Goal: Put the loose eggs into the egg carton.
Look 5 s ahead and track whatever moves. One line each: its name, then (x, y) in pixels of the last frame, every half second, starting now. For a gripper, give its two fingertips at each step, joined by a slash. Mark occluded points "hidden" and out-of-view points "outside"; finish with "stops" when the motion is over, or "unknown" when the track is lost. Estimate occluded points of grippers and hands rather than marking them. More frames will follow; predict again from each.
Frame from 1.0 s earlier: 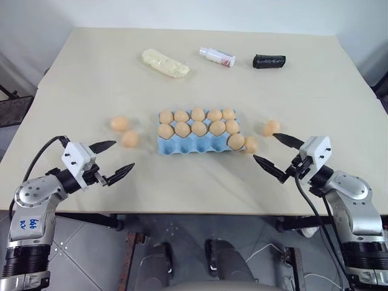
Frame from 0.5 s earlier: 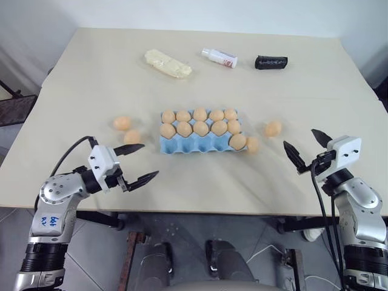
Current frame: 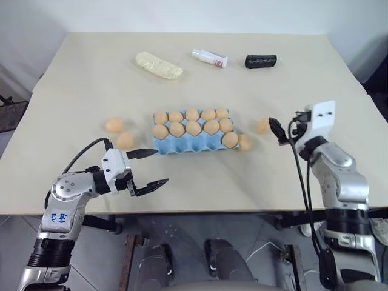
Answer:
brown egg: (264, 126) (264, 126) (230, 121) (214, 140) stops
brown egg: (245, 142) (247, 143) (246, 143) hidden (249, 144) (248, 144) (247, 143) (246, 154) (223, 147) (207, 145) (197, 144)
left gripper: (158, 150)/(169, 179) (152, 153)/(165, 180) (144, 149)/(159, 175) (142, 151)/(157, 176) (157, 151)/(169, 177) (157, 151)/(169, 178) (151, 153)/(164, 178) (138, 150)/(154, 173) (125, 152)/(143, 173) (109, 156)/(130, 175) (97, 153)/(121, 167)
right gripper: (269, 118)/(296, 113) (249, 124)/(271, 119) (219, 123)/(238, 114) (210, 150)/(225, 133) (256, 169)/(275, 151) (250, 161)/(268, 143) (239, 150)/(252, 136) (236, 161)/(249, 146) (227, 160)/(239, 142) (230, 167)/(242, 144) (235, 168)/(246, 143)

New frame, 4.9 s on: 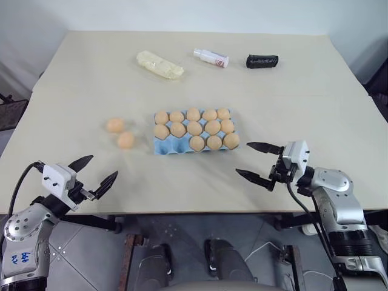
brown egg: (214, 143) (216, 143) (219, 143) stops
brown egg: (197, 144) (199, 143) (201, 143) stops
brown egg: (125, 140) (131, 140) (136, 141) (163, 141) (189, 142) stops
brown egg: (115, 126) (118, 124) (122, 123) (124, 122) (125, 122) (123, 123) (125, 123) (124, 121) (131, 114) (162, 134) (170, 143)
left gripper: (93, 155)/(118, 170) (112, 145)/(132, 156) (130, 135)/(146, 142) (164, 129)/(177, 141) (192, 123)/(204, 143) (116, 133)/(138, 150) (95, 127)/(121, 137) (114, 114)/(137, 121) (126, 108)/(144, 113) (161, 127)/(173, 138) (155, 127)/(166, 147)
right gripper: (235, 169)/(246, 144) (233, 168)/(245, 142) (230, 167)/(243, 141) (230, 165)/(245, 139) (230, 163)/(247, 139) (224, 164)/(239, 138) (216, 166)/(229, 139) (215, 164)/(229, 138) (216, 164)/(230, 139) (215, 164)/(230, 139) (218, 166)/(233, 140)

